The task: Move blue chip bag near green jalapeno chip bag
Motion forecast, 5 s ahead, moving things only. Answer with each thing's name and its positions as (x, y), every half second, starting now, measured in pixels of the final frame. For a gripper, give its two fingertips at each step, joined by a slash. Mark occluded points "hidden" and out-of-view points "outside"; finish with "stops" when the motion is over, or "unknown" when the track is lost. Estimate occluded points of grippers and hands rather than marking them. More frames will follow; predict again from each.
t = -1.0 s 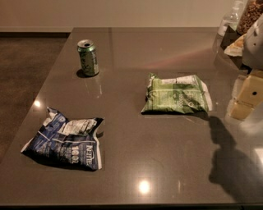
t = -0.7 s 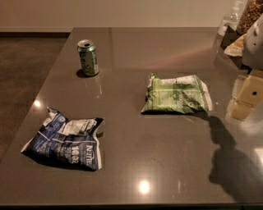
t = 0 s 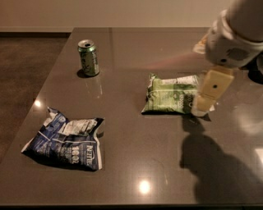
blue chip bag: (65, 141) (65, 141) (65, 141) (65, 141) (65, 141) (65, 141) (65, 141) (66, 138) (77, 134) (104, 120) (128, 112)
robot gripper: (198, 114)/(195, 50) (167, 123)/(162, 59) (146, 139)/(139, 73) (122, 152)/(114, 85) (106, 161)/(98, 94) (98, 166)/(90, 99) (90, 163)/(84, 109) (89, 145)/(86, 121) (95, 126)/(95, 119) (120, 112)/(119, 105) (144, 104)/(143, 97)

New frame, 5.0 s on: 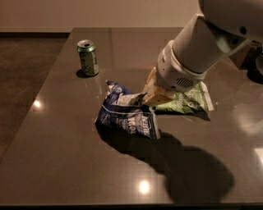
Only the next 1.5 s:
blue chip bag: (128, 112) (147, 111) (160, 111) (166, 112)
robot gripper: (144, 104)/(143, 97) (164, 103)/(163, 96) (178, 104)/(177, 97) (185, 105)/(185, 98)

